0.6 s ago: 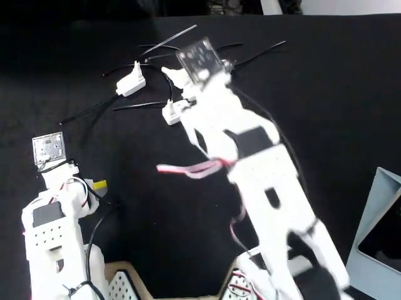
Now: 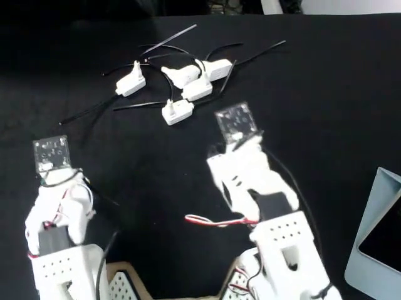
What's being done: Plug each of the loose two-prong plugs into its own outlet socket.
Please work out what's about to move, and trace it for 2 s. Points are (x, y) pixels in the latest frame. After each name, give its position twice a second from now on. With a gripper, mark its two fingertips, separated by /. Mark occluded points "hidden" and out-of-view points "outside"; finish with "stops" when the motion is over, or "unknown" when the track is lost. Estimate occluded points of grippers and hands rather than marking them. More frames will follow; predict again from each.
left gripper: (79, 186)/(74, 189) (96, 184)/(90, 187) (94, 194)/(88, 195) (95, 197)/(89, 198) (97, 200)/(91, 200)
right gripper: (214, 148)/(226, 147) (223, 162)/(234, 163) (225, 180)/(236, 180) (236, 191)/(246, 191) (249, 201)/(258, 201)

